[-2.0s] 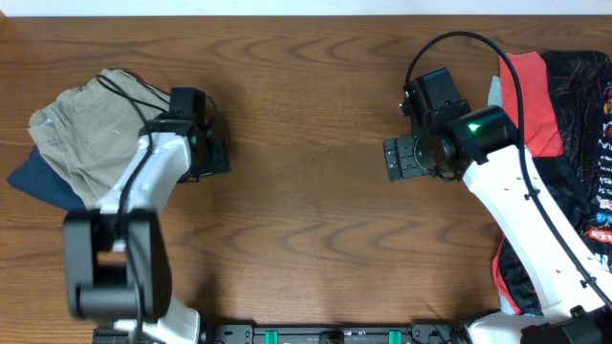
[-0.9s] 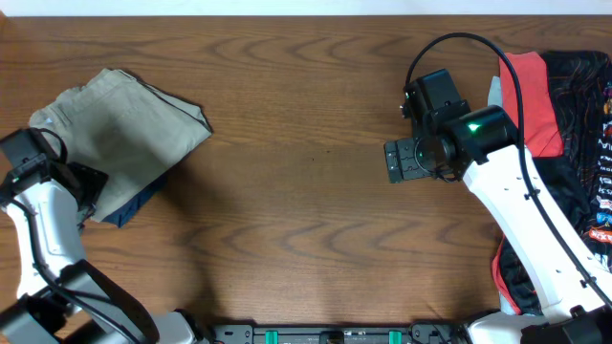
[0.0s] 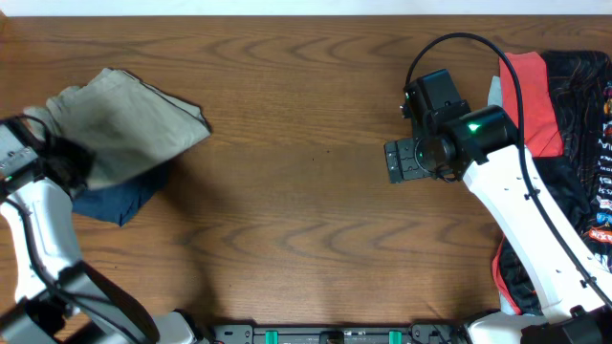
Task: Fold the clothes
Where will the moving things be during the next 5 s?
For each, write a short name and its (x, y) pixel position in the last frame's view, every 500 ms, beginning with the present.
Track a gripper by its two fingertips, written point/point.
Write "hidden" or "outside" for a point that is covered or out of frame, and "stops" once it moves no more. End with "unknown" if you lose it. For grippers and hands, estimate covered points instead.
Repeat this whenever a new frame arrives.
folded khaki shorts: (117, 128) (96, 122) (101, 144) (98, 142) (91, 139) (84, 138) (77, 138) stops
folded navy garment: (95, 170) (95, 170) (95, 170) (95, 170) (91, 169) (83, 168) (75, 166) stops
robot's left gripper: (81, 160)/(81, 159) (41, 141)/(42, 140) (34, 185)/(57, 145) (74, 165)/(101, 126) (166, 167)/(205, 148) (140, 173)/(178, 153) (146, 165)/(181, 143) (229, 172)/(267, 169) (217, 200)/(261, 195) (186, 193)/(239, 196) (163, 224)/(221, 234)
robot's right gripper: (394, 165)/(441, 157) (394, 165)/(441, 157) (398, 164)/(446, 157) (398, 164)/(446, 157) (398, 165)/(446, 158) (399, 168)/(447, 161) (397, 167)/(448, 160) (386, 153)/(435, 153) (404, 173)/(454, 178) (400, 173)/(452, 174) (422, 189)/(477, 186)

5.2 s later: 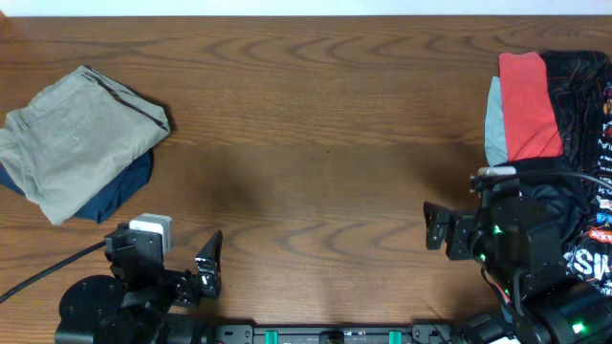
robot's right gripper: (426, 206)/(481, 203) (428, 225)/(483, 223) (430, 225)/(485, 223) (459, 222)/(511, 233) (460, 201)/(511, 208) (455, 186)/(507, 189) (445, 192)/(499, 189) stops

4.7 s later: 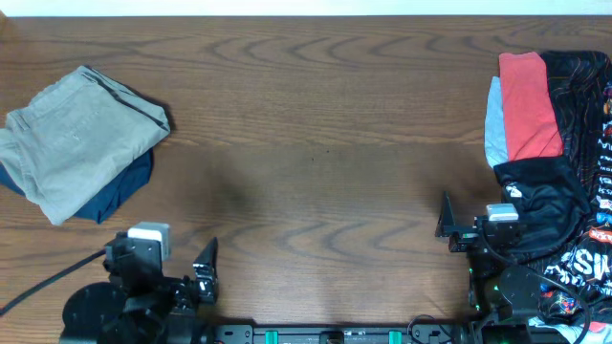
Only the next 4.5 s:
robot's left gripper: (158, 234)/(216, 241) (162, 217)/(214, 216) (161, 188)/(213, 189) (165, 194)/(216, 194) stops

